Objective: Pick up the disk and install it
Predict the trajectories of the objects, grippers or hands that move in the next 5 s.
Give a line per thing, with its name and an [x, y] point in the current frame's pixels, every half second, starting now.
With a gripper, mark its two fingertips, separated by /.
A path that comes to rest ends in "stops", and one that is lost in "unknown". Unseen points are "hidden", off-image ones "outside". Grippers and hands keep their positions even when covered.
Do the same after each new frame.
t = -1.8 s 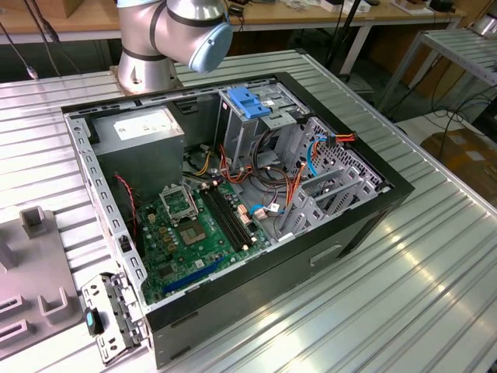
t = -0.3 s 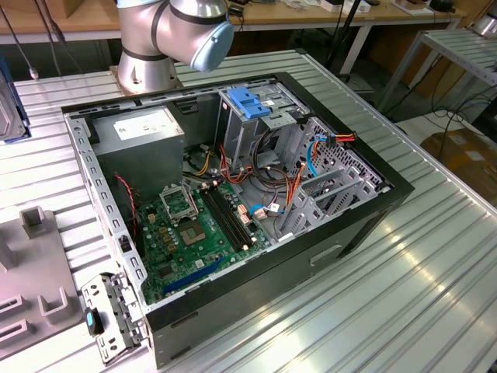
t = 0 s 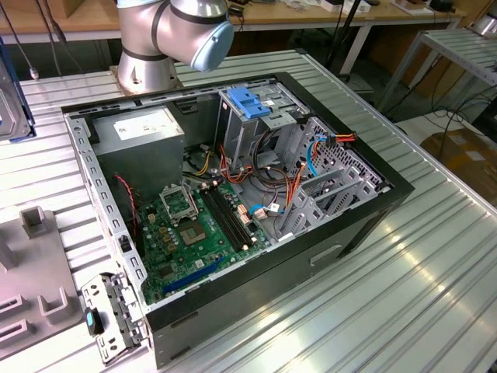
hard disk in blue caddy: [8, 95] [10, 86] [12, 81] [14, 78] [17, 77] [22, 76] [29, 76] [35, 76] [41, 77] [45, 78] [50, 80]
gripper: outside outside outside outside outside outside outside outside outside outside outside/[1, 71]

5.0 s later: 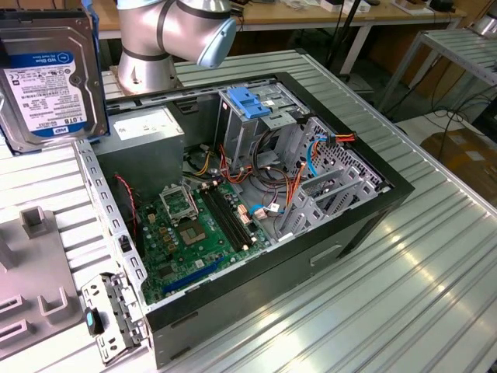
hard disk in blue caddy: [50, 80] [57, 82] [63, 81] [69, 82] [76, 86] [85, 88] [94, 89] [102, 89] [109, 89] [119, 89] [124, 88]
gripper: outside/[1, 71] [5, 56]/[9, 72] [14, 56]/[19, 71] [23, 57]/[27, 72] [31, 61]/[36, 77] [40, 63]/[46, 80] [56, 64]/[63, 79] [65, 64]/[71, 79] [75, 64]/[82, 79] [84, 65]/[91, 80] [92, 66]/[100, 81]

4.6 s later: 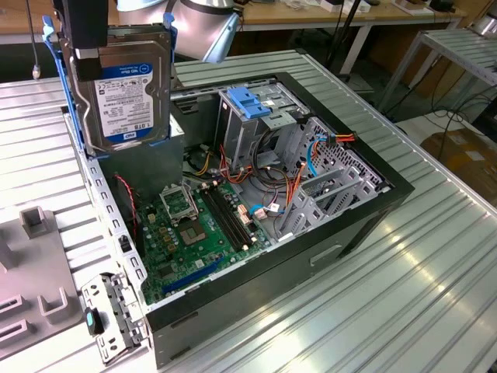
hard disk in blue caddy: [121, 89] [125, 88] [129, 88] [133, 88] [139, 87] [147, 86] [156, 85] [166, 84] [177, 82] [189, 81] [199, 80]
gripper: [86, 65]/[93, 80] [95, 66]/[102, 81] [97, 66]/[104, 81] [97, 66]/[105, 81] [105, 65]/[114, 80] [119, 63]/[128, 77] [126, 62]/[135, 76] [135, 61]/[144, 75] [148, 60]/[157, 73] [160, 58]/[170, 72] [173, 57]/[183, 70]

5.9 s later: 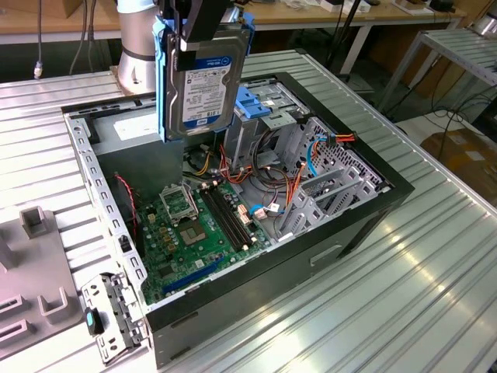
gripper: [177, 57]/[187, 69] [178, 57]/[188, 70] [179, 59]/[189, 72] [180, 60]/[190, 73] [180, 61]/[191, 74] [181, 61]/[191, 75] stops

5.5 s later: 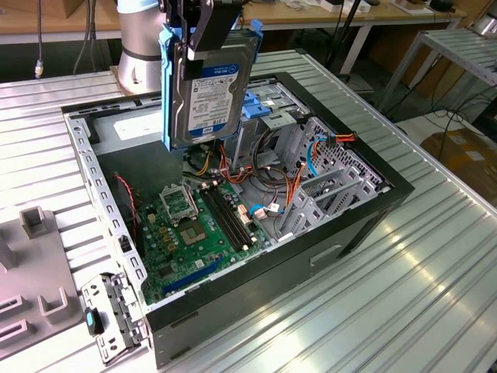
hard disk in blue caddy: [210, 88] [210, 89] [211, 90] [212, 91] [213, 92] [214, 93] [214, 94] [215, 95] [217, 98] [219, 101] [222, 105]
gripper: [183, 65]/[194, 78] [184, 65]/[195, 79] [185, 66]/[195, 80] [186, 67]/[196, 81] [187, 69]/[198, 82] [188, 70]/[198, 83] [188, 70]/[199, 84] [188, 70]/[199, 84] [191, 74]/[202, 88] [195, 79]/[206, 93] [197, 81]/[209, 96]

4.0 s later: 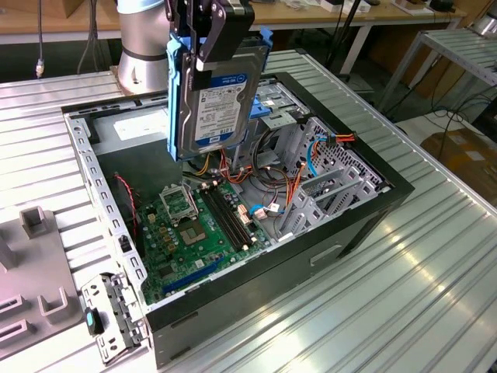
hard disk in blue caddy: [217, 98] [219, 101] [222, 105] [225, 108] [229, 113] [234, 119] [239, 125] [245, 131] [249, 134] [253, 136] [258, 135]
gripper: [191, 74]/[202, 88] [195, 79]/[206, 93] [197, 81]/[209, 96] [199, 84]/[210, 98] [204, 88]/[215, 103] [209, 93]/[221, 109] [214, 100]/[227, 116] [220, 106]/[232, 123] [223, 110]/[236, 127] [231, 111]/[245, 127] [237, 110]/[251, 126]

